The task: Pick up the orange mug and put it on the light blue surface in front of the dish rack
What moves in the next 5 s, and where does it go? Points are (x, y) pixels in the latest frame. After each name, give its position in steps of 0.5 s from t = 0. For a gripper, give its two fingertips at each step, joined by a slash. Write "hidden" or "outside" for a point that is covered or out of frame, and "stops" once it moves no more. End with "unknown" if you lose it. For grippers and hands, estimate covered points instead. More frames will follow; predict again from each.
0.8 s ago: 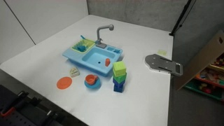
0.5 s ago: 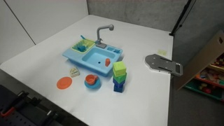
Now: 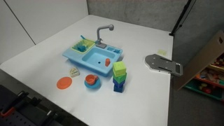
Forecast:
gripper: outside outside (40, 19)/(29, 16) (55, 48)/(44, 39) (57, 52)/(46, 43) (69, 56)/(59, 47) (82, 69)/(72, 60) (90, 80)/(81, 71) (96, 85)/(87, 76) (99, 87)/(89, 79) (99, 86)/(91, 80)

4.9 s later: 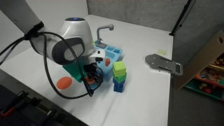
orange mug: (91, 79) (91, 80) (92, 77) (87, 67) (81, 59) (74, 51) (72, 49) (75, 52) stops
gripper: (99, 86)/(91, 79) (96, 84)/(93, 82) (94, 79)/(94, 78) (91, 69)/(90, 69) (81, 55)/(80, 55) (73, 48)/(73, 47) (75, 51)/(75, 51) (78, 53)/(77, 52) (81, 51)/(75, 47) (80, 43)/(71, 37) (72, 33)/(61, 29)

